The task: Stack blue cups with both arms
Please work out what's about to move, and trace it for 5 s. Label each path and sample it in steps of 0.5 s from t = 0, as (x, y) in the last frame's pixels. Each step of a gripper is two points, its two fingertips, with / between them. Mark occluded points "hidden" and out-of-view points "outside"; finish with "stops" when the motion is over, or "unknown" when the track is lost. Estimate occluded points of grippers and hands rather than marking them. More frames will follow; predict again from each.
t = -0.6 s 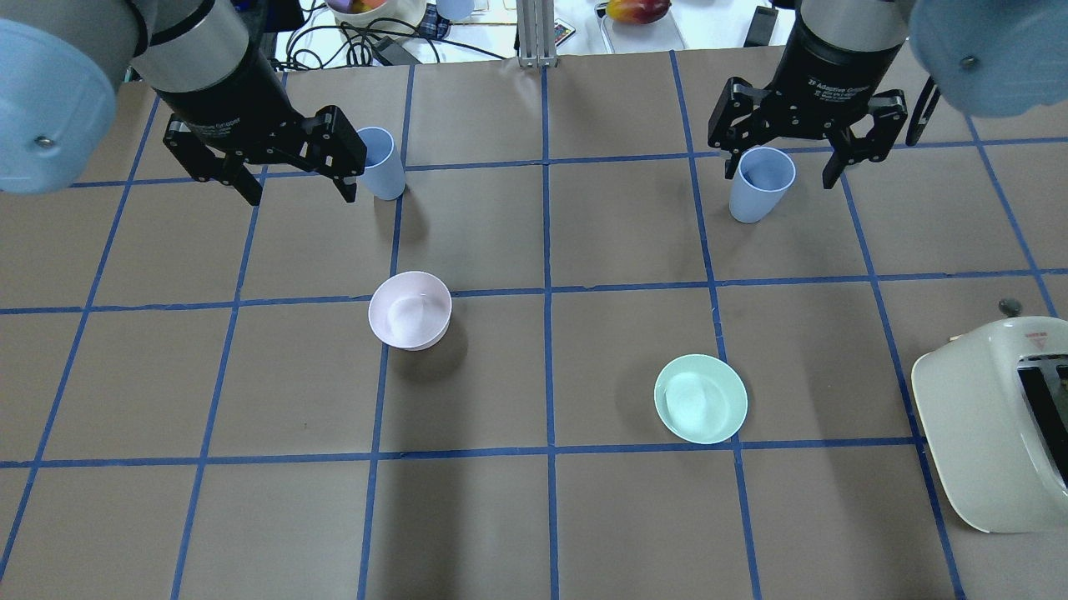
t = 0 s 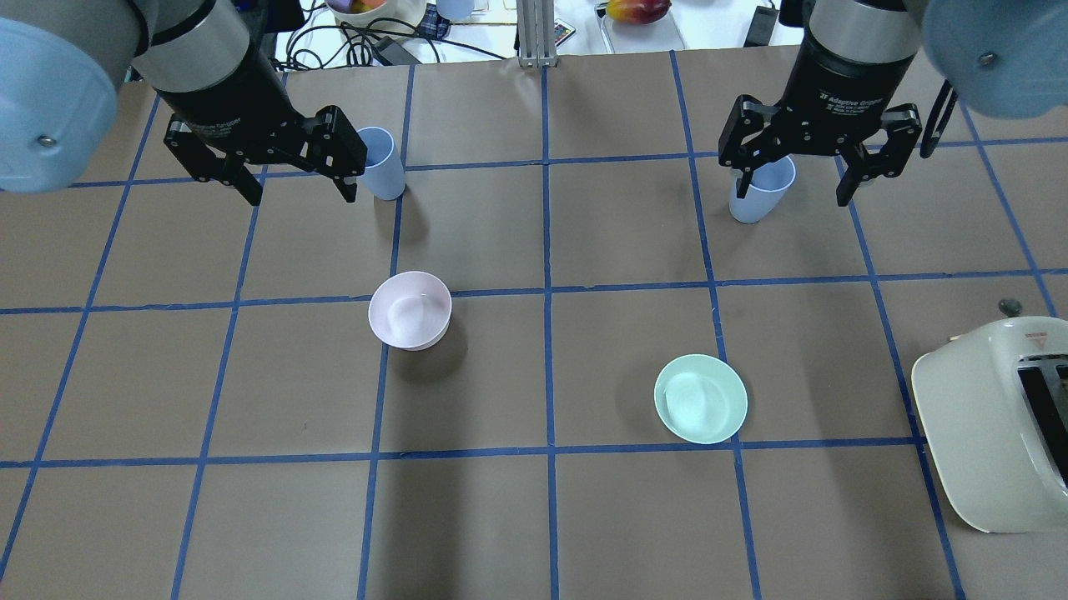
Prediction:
blue cup: (377, 163) (377, 163) (377, 163) (377, 163) (377, 163) (406, 167) (497, 184) (538, 230) (547, 240) stops
robot's left gripper: (264, 199)/(350, 195) (276, 181)/(359, 177) (342, 124)/(406, 120) (363, 123)/(421, 120) (381, 150)/(413, 150) (413, 144)/(415, 144) (529, 172)/(532, 172) (563, 229)/(573, 229) (530, 209)/(584, 206) (398, 134)/(478, 126) (281, 152)/(365, 144)
robot's right gripper: (743, 191)/(834, 199) (750, 193)/(843, 200) (752, 191)/(846, 198) (753, 191)/(848, 199) (754, 194)/(848, 202) (754, 196)/(849, 204) (755, 194)/(850, 202) (818, 174)/(911, 185) (821, 119)/(900, 126) (795, 133)/(862, 133) (781, 163)/(843, 161)

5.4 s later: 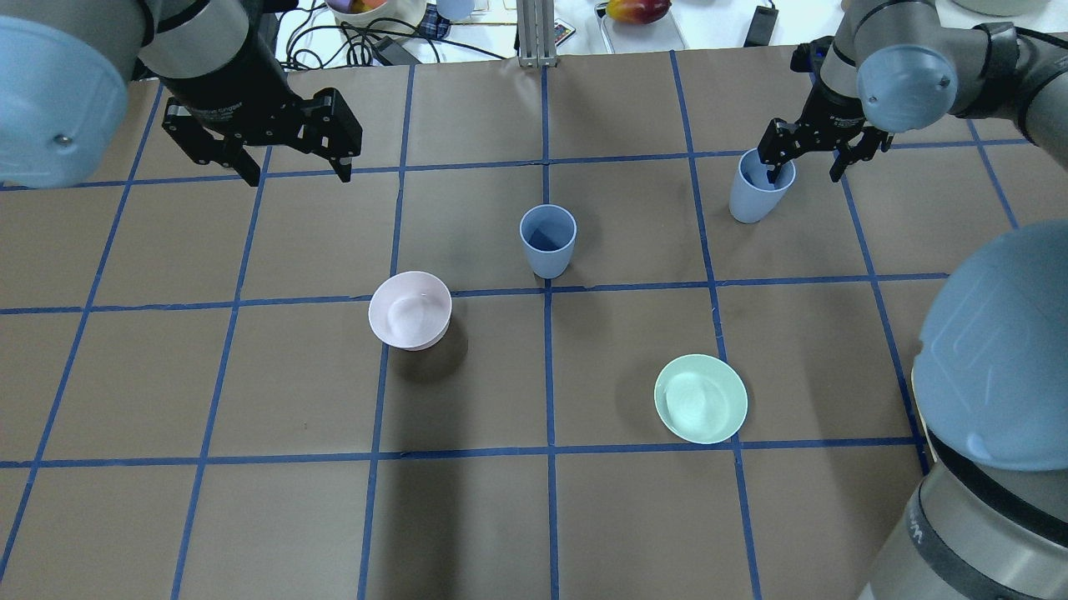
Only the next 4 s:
blue cup: (761, 183) (764, 186) (771, 180) (712, 159) (590, 177) (549, 200) (548, 207) (553, 220) (556, 223)
robot's left gripper: (263, 180)/(344, 175) (238, 162)/(324, 154) stops
robot's right gripper: (774, 177)/(832, 176) (783, 188)/(813, 188) (797, 176)/(801, 176) (718, 157)/(723, 158) (608, 184)/(612, 185) (579, 209)/(583, 210) (577, 216)/(581, 217) (553, 191)/(596, 202) (582, 141)/(651, 156)

